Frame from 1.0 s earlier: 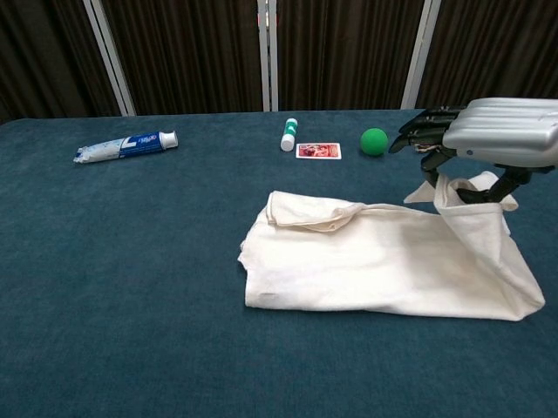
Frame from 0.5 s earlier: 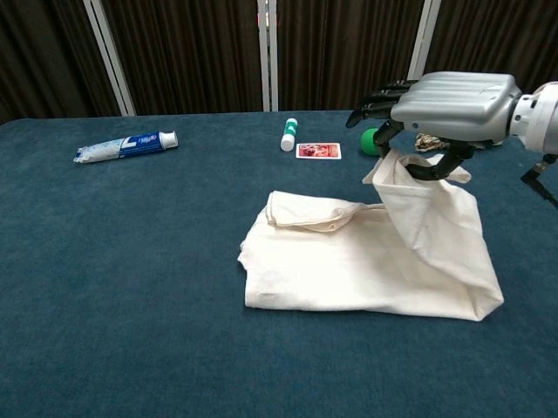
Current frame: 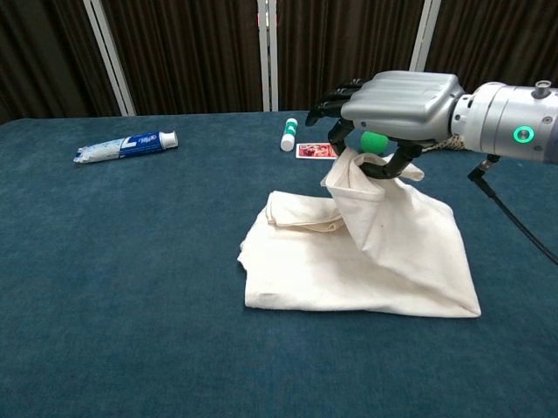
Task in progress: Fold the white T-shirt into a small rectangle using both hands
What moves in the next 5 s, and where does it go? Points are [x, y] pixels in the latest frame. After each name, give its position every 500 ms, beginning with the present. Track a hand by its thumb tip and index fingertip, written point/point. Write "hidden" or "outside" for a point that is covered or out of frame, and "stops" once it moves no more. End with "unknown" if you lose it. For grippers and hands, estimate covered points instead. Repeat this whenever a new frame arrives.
white T-shirt: [363, 246] [352, 246] [341, 250] [334, 252] stops
five-fingered robot hand: [362, 166]/[340, 155] [320, 172]/[301, 160] [282, 193]/[264, 181] [262, 206]/[245, 193] [266, 224]/[202, 160] [302, 207]/[235, 131] [323, 219]/[255, 147] [300, 211]/[239, 141] [273, 200]/[220, 131] [265, 199]/[215, 130] [264, 200]/[214, 132]

